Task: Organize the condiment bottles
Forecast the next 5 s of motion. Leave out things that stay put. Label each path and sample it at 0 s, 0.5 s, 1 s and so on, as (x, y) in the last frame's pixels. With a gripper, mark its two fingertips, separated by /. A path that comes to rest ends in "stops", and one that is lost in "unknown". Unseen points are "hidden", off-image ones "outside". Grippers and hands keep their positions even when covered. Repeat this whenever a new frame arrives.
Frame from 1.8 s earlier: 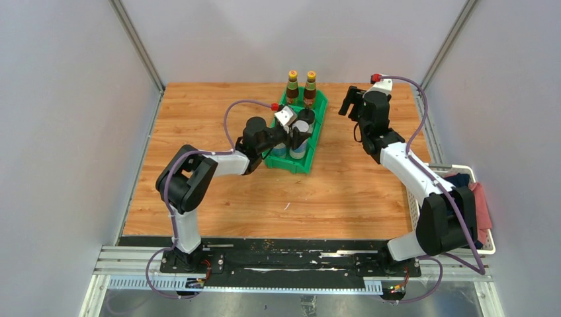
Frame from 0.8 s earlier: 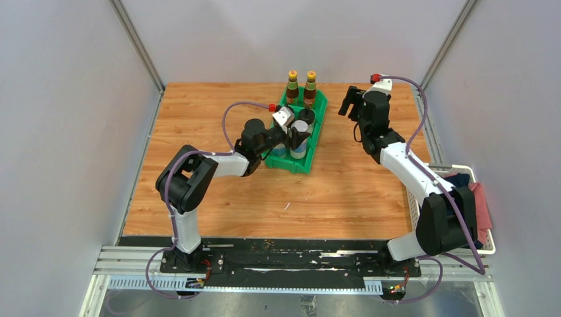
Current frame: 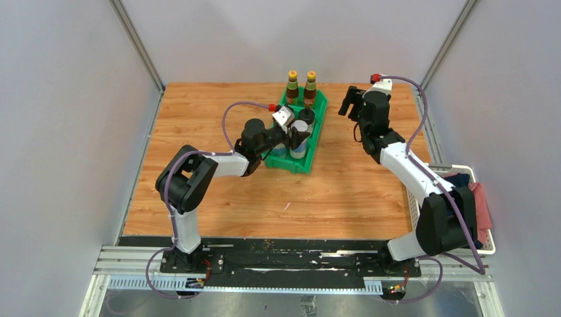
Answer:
robot's left gripper: (300, 123)/(309, 133) (300, 123)/(309, 133) (298, 122)/(309, 134) (299, 123)/(310, 135) (306, 129)/(316, 143) (301, 121)/(313, 134) (291, 114)/(307, 127) (276, 126)/(295, 135) (263, 132)/(283, 136) (260, 137)/(280, 140) (259, 137)/(279, 140)
robot's right gripper: (345, 100)/(366, 105) (345, 100)/(366, 105) (345, 99)/(367, 104) (345, 99)/(367, 104) (346, 98)/(368, 102) (344, 100)/(366, 103) (342, 102)/(364, 104) (319, 121)/(341, 117) (307, 138)/(327, 129) (299, 148)/(316, 137) (292, 141)/(308, 128)

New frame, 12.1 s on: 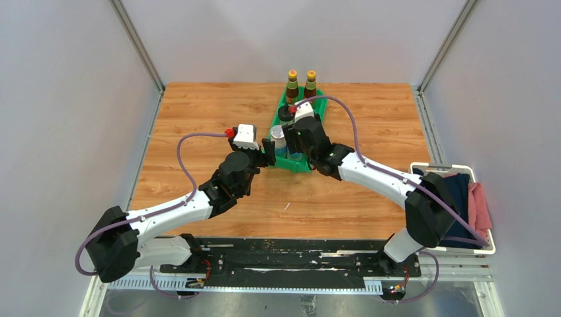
robot's right gripper: (291, 138)/(309, 132) (286, 141)/(307, 130) (295, 136)/(313, 124) (288, 145)/(302, 131) (287, 146)/(300, 131) (288, 145)/(302, 130) (289, 146)/(302, 133) (293, 143)/(300, 136) (293, 142)/(300, 136) (290, 143)/(305, 128) (286, 140)/(299, 125)

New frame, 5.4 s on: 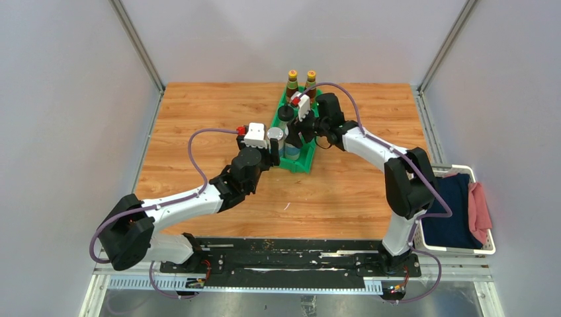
robot's left gripper: (257, 141)/(277, 143) (257, 141)/(277, 142) (256, 143)/(276, 142) (256, 143)/(275, 142) (256, 143)/(275, 142) (255, 141)/(274, 140) (255, 142)/(274, 140) (254, 142)/(275, 140) (253, 140)/(274, 139) (244, 136)/(266, 132) (247, 127)/(268, 124)
robot's right gripper: (286, 141)/(295, 129) (288, 142)/(297, 132) (283, 145)/(294, 135) (284, 136)/(298, 131) (284, 138)/(300, 134) (289, 137)/(304, 137) (291, 135)/(306, 137) (289, 135)/(309, 137) (288, 134)/(309, 134) (296, 120)/(319, 120) (322, 112)/(345, 112)

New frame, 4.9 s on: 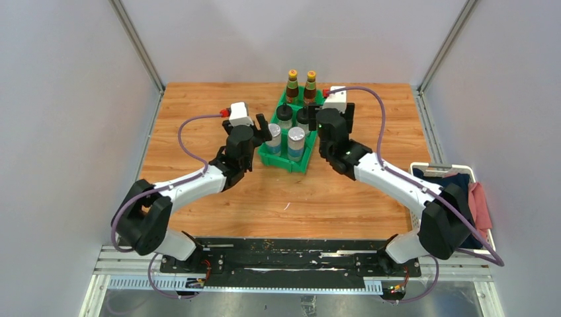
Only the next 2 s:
robot's left gripper: (245, 125)/(266, 121) (247, 126)/(267, 122) (229, 111)/(251, 107) (225, 96)/(246, 98) (227, 99)/(246, 101)
robot's right gripper: (318, 113)/(341, 113) (318, 119)/(341, 118) (329, 113)/(351, 112) (335, 115)/(356, 110) (348, 108)/(372, 106)

